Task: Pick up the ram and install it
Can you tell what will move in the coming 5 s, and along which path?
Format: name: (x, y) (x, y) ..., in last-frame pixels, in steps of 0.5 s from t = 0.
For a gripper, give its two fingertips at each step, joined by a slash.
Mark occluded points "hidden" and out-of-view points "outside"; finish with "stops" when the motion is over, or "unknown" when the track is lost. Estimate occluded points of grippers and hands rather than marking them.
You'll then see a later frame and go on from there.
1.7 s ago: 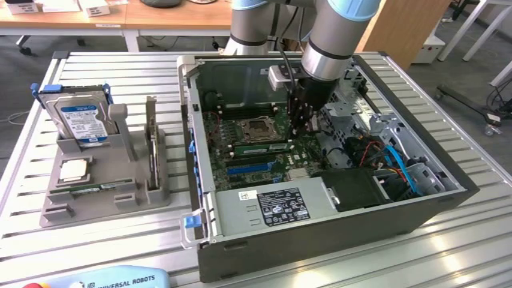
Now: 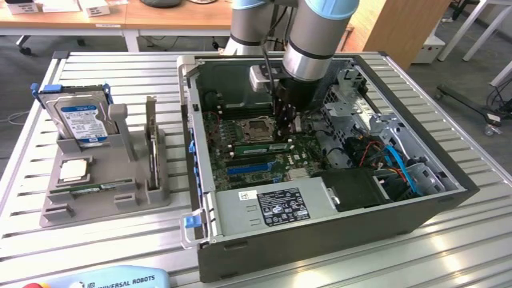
gripper: (278, 138)/(278, 138) (272, 138)/(272, 138) (266, 139)/(266, 139) (259, 139)/(259, 139) (256, 139)/(256, 139) stops

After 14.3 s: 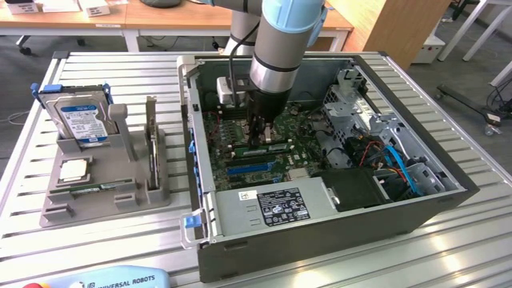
gripper: (253, 147)/(253, 147) (253, 146)/(253, 146) (253, 143)/(253, 143) (254, 140)/(254, 140) (255, 136)/(255, 136) (255, 134)/(255, 134) (255, 134)/(255, 134) (258, 133)/(258, 133) (263, 133)/(263, 133) (271, 132)/(271, 132) (272, 132)/(272, 132)

